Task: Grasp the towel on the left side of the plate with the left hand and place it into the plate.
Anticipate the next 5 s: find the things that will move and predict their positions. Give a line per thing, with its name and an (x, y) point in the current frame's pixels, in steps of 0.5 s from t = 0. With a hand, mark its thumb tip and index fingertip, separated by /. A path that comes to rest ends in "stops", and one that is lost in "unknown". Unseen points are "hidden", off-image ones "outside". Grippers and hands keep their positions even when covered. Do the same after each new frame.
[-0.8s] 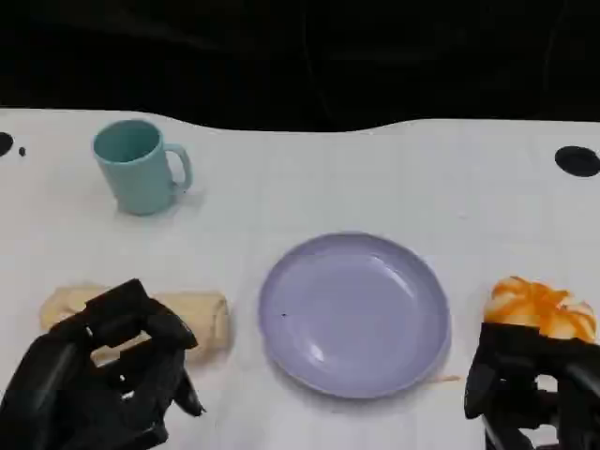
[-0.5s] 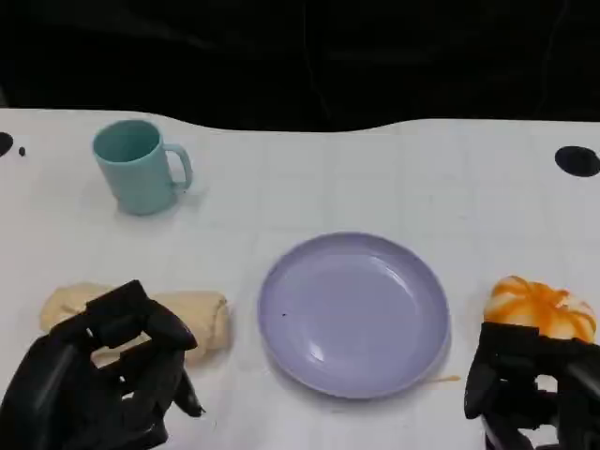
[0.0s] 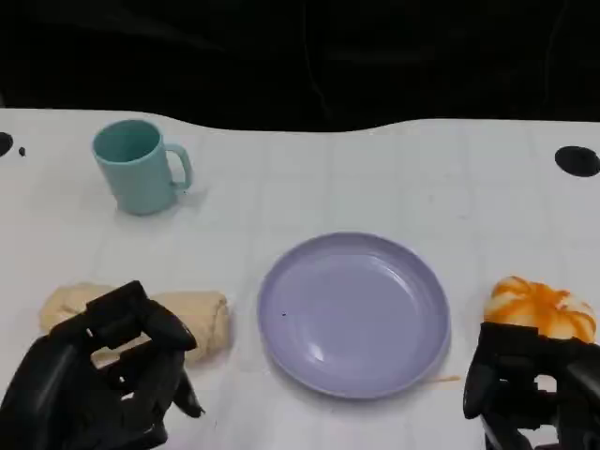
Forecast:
rolled beige towel: (135, 324) (135, 324) (135, 324) (135, 324) (133, 322) (132, 323) (166, 280) (293, 262) (334, 288) (341, 298) (342, 297)
left black robot hand: (200, 414)/(194, 346) (194, 382)/(205, 314) (181, 359)/(200, 271) (157, 354)/(178, 243) (136, 351)/(163, 269) (127, 351)/(150, 301) (179, 317)/(183, 248) (298, 300)/(312, 229) (328, 318)/(356, 254) (335, 315)/(368, 213) (297, 308)/(331, 228)
right black robot hand: (493, 423)/(470, 415) (487, 425)/(465, 418) (485, 428)/(463, 421) (487, 431)/(465, 425) (487, 435)/(465, 430) (487, 441)/(463, 436) (487, 436)/(464, 431) (482, 437)/(459, 432) stops

